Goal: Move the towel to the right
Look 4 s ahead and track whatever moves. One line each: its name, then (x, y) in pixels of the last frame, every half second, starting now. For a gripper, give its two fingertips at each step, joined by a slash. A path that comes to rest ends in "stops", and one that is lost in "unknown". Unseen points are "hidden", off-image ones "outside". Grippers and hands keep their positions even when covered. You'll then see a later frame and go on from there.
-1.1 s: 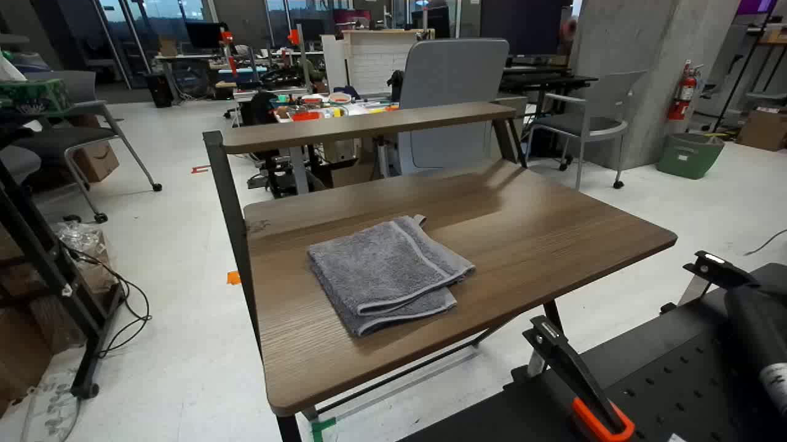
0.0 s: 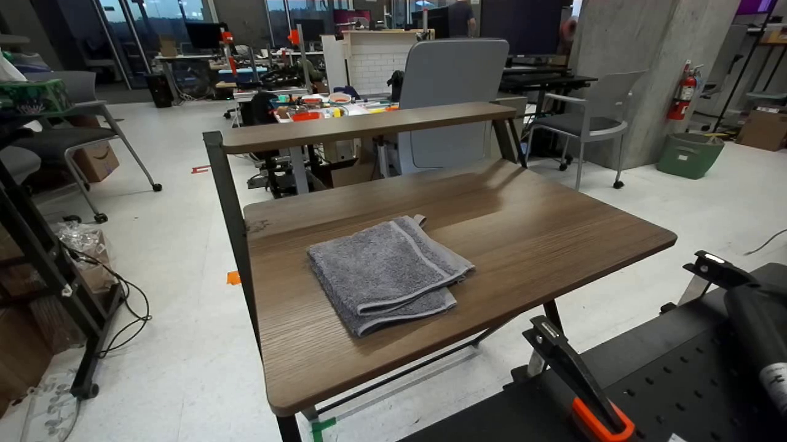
folded gray towel: (389, 273) (389, 273) (389, 273) (389, 273) (389, 273) (389, 273) (398, 260) (443, 229) (484, 211)
gripper: outside (738, 77)/(751, 104) (605, 165)/(612, 216) (520, 224)/(517, 283) (449, 224)/(428, 273) (410, 238)/(379, 281) (404, 248)/(371, 286) (447, 219)/(413, 245) (514, 201)/(478, 217)

